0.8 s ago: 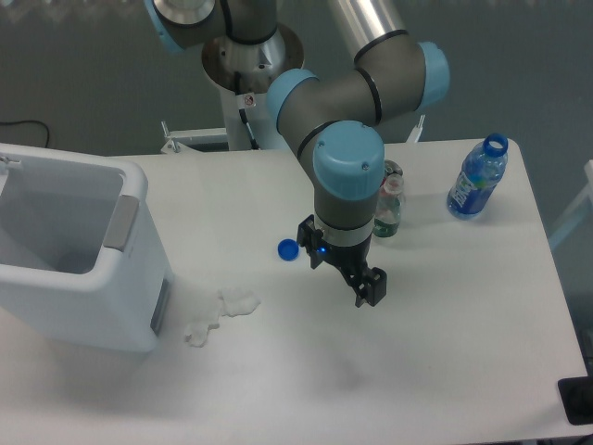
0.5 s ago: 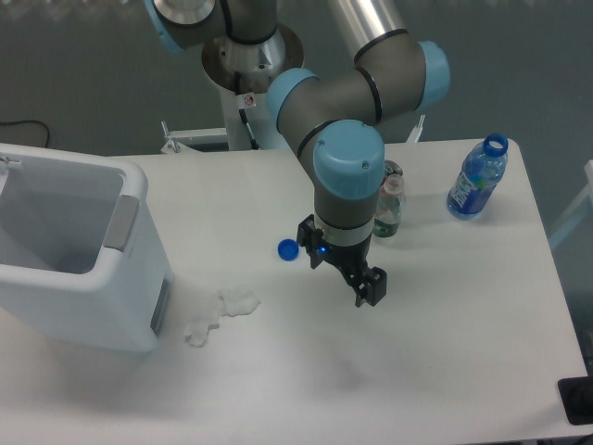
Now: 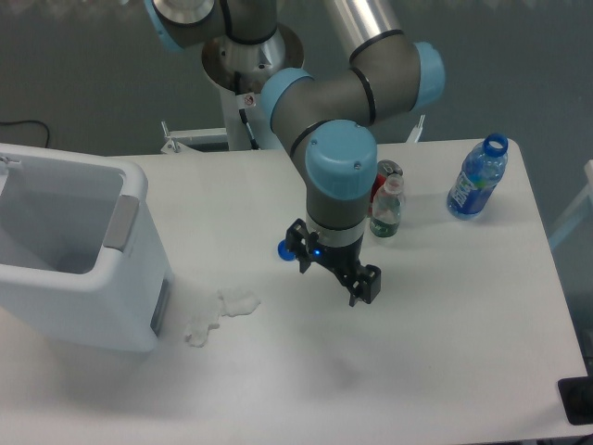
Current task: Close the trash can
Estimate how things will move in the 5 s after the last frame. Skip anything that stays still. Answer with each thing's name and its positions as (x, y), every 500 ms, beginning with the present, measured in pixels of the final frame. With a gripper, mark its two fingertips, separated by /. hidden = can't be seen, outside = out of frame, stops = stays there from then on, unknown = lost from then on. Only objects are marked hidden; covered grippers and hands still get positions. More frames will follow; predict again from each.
white trash can lid: hidden hidden hidden hidden hidden hidden hidden hidden hidden (2, 134) (9, 158)
gripper: (355, 300)/(309, 269) (312, 278)/(258, 255) (185, 223)/(184, 223) (64, 170)/(64, 170) outside outside outside outside outside outside outside

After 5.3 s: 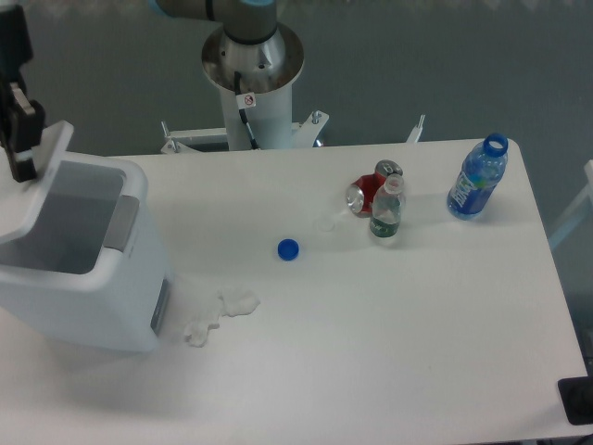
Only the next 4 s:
white trash can lid: (17, 187) (31, 199) (39, 207) (44, 212) (46, 214) stops
gripper: (22, 179)/(22, 179) (59, 200)/(59, 200) (72, 206)/(72, 206) (79, 210)/(79, 210) (87, 223)/(87, 223) (86, 220)/(86, 220) (154, 229)/(108, 208) (298, 251)/(238, 231) (370, 294)/(324, 262)

